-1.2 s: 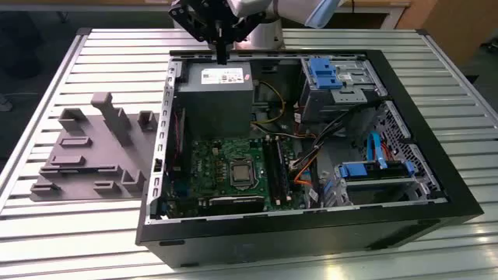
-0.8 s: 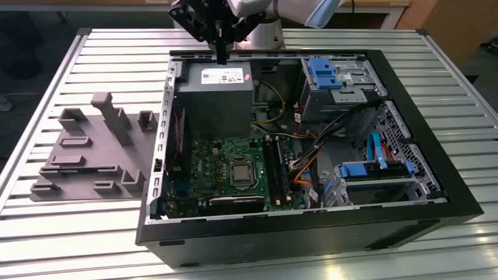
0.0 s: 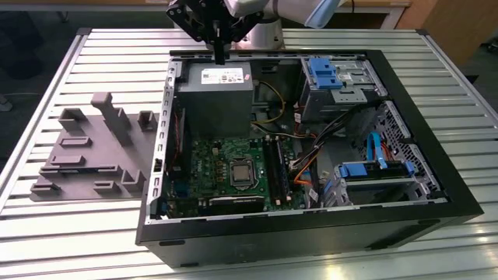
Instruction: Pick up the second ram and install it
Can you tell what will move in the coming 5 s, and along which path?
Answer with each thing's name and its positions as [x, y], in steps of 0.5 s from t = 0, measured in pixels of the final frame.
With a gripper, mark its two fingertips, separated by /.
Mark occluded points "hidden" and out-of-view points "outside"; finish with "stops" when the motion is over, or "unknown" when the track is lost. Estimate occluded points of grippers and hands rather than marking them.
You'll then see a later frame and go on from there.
gripper: [222, 72]/[220, 72] [219, 72]/[217, 72] [215, 72]/[213, 73] [211, 73]/[209, 73] [207, 73]/[205, 73] [203, 73]/[202, 73] [189, 75]/[188, 75] [188, 75]/[186, 75] stops

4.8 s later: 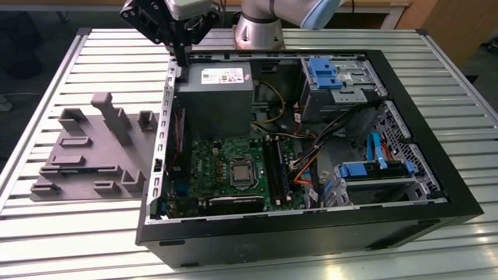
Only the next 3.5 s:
gripper: [186, 75]/[184, 75] [184, 75]/[182, 75] [181, 75]/[179, 75] [179, 75]/[177, 75] [177, 76]/[175, 76] [175, 76]/[173, 76] [173, 76]/[171, 76] [171, 76]/[169, 76]

